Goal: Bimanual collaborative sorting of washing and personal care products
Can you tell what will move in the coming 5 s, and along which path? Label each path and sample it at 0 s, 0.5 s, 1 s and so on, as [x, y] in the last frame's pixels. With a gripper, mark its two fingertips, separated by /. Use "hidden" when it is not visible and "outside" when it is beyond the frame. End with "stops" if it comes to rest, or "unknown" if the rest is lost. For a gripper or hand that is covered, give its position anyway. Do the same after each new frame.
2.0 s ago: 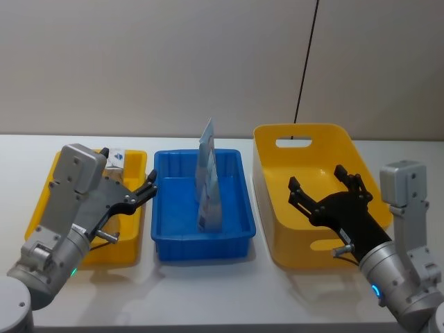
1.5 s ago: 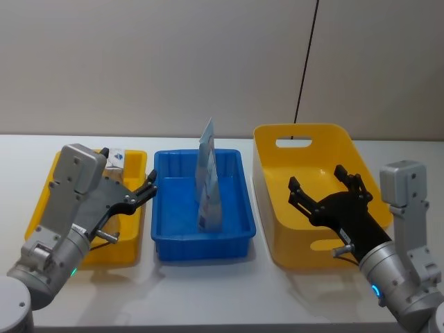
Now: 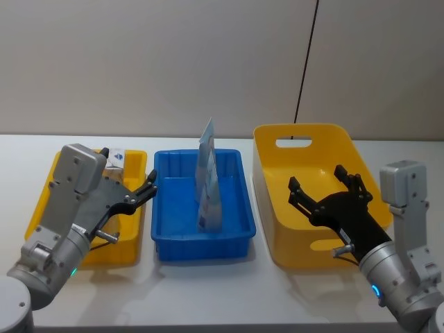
left gripper: [105, 150]/[154, 172] [105, 150]/[154, 172] [105, 150]/[154, 172] [100, 146]/[149, 166] [91, 150]/[141, 166] [91, 161]/[141, 176] [93, 169]/[143, 183] [89, 177]/[138, 189] [84, 183]/[133, 194] [76, 184]/[125, 193] [73, 186]/[122, 194]

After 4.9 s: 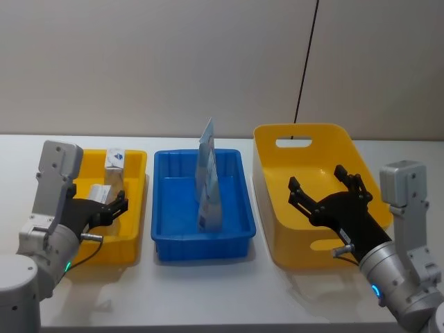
white and grey soap box: [101, 210] [101, 210] [101, 210] [101, 210] [101, 210] [100, 209] [98, 209] [97, 202] [95, 186] [94, 170] [118, 164]
left gripper: [73, 185]/[122, 193] [73, 191]/[122, 198] [73, 196]/[121, 204] [74, 202]/[121, 210] [74, 200]/[116, 207] [77, 200]/[110, 205] [80, 200]/[105, 204] [78, 193]/[104, 197] [76, 174]/[102, 179] [74, 155]/[100, 161] [100, 147]/[124, 157]

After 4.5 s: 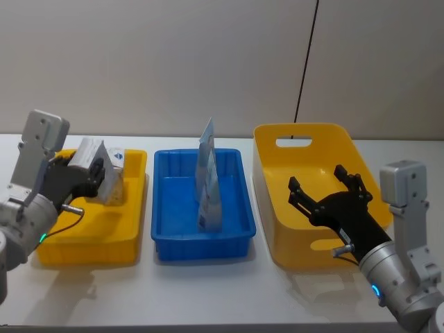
white and grey soap box: [94, 170] [118, 164] [143, 159] [168, 153] [189, 191] [204, 225] [206, 230] [207, 232] [209, 239] [211, 250] [212, 253]
left gripper: [74, 155]/[100, 161] [100, 147]/[124, 157] [127, 139]/[148, 154] [153, 131]/[171, 151] [173, 165]/[191, 189] [189, 194]/[205, 221] [191, 199]/[207, 227] [192, 200]/[208, 228] [195, 208]/[210, 236] [201, 220]/[212, 248] [202, 224]/[213, 252]

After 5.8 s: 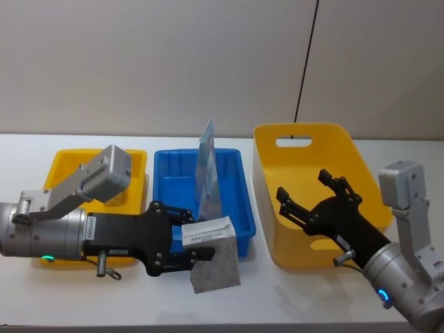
right gripper: [280, 191]/[322, 173] [269, 209]/[305, 181] [261, 237]/[288, 198] [255, 268]/[271, 218] [246, 276]/[260, 223] [236, 277]/[249, 225] [224, 278]/[236, 228] [213, 281]/[225, 231] [207, 279]/[219, 237] [208, 276]/[219, 240] [211, 275]/[221, 242]

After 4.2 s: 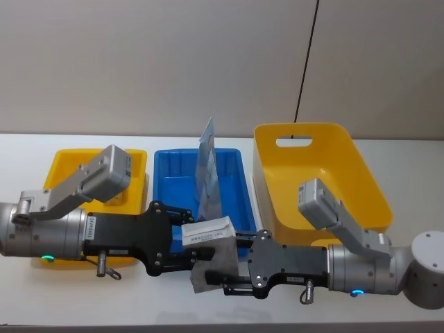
white and grey soap box: [212, 255] [215, 255] [217, 255] [223, 250] [244, 228] [267, 201] [291, 173] [315, 156] [339, 139] [333, 164] [326, 190]
left gripper: [203, 225]/[214, 253] [204, 220]/[214, 259] [206, 216]/[213, 264] [205, 211]/[212, 266] [194, 202]/[208, 252] [182, 197]/[203, 242] [173, 197]/[198, 241] [171, 197]/[197, 241] stops
right gripper: [206, 277]/[217, 239] [209, 276]/[220, 241] [212, 275]/[222, 243] [218, 269]/[229, 240] [238, 245]/[252, 222] [260, 217]/[277, 198] [283, 189]/[305, 175] [307, 170]/[329, 161] [330, 151]/[353, 147] [328, 154]/[353, 150] [325, 157]/[353, 152]

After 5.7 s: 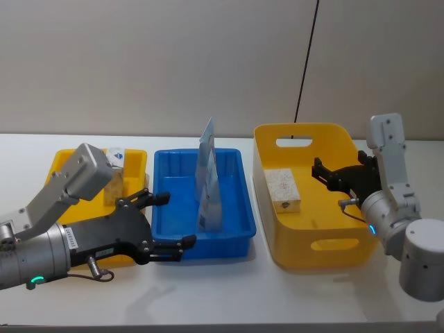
right gripper: [317, 160]/[361, 153] [307, 164]/[351, 156] [281, 180]/[323, 166] [255, 188]/[296, 170] [236, 195]/[274, 173] [219, 198]/[257, 176] [205, 198]/[244, 177] [197, 197]/[235, 176] [194, 194]/[232, 174] [196, 189]/[227, 175] [201, 185]/[221, 178]

